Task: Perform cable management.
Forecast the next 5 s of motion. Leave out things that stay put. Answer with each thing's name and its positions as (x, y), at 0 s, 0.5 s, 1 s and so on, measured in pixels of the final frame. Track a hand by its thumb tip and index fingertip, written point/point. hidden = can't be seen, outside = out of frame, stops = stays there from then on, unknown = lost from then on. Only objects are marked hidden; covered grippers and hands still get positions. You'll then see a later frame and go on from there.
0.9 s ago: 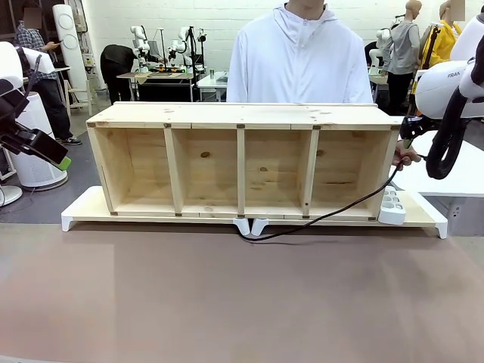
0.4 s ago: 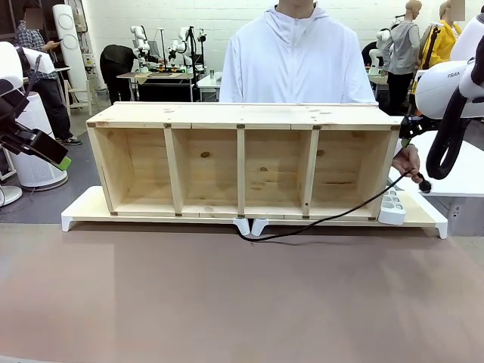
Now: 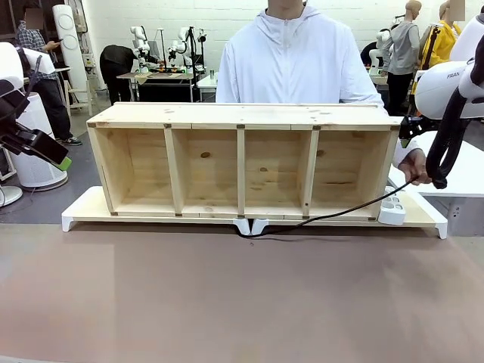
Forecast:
black power cable with plug: (345, 213) (349, 211) (352, 222) (375, 275) (371, 273) (365, 256) (374, 253) (382, 249) (384, 248) (407, 268) (409, 276)
human hand: (423, 175)/(429, 181) (434, 176)/(439, 183) (448, 177)/(452, 185) (475, 148)/(481, 154) (467, 136)/(473, 143) outside (417, 114)/(427, 119) (395, 163)/(399, 172) (392, 172)/(394, 180) (388, 185)/(394, 192) (387, 191)/(393, 196)

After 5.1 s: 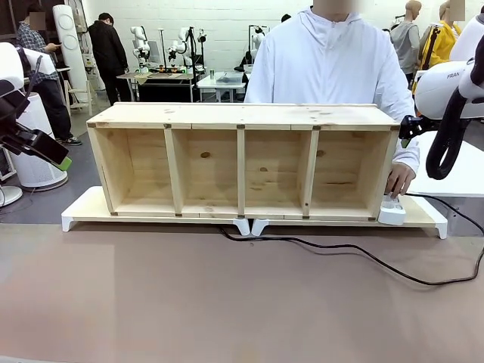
human hand: (386, 191)/(393, 197) (386, 190)/(392, 195) (386, 191)/(393, 195) (386, 190)/(393, 194) (386, 189)/(392, 192) (386, 189)/(391, 192) (386, 188)/(390, 191) (386, 187)/(390, 191) (386, 188)/(392, 192) (388, 182)/(394, 187) outside

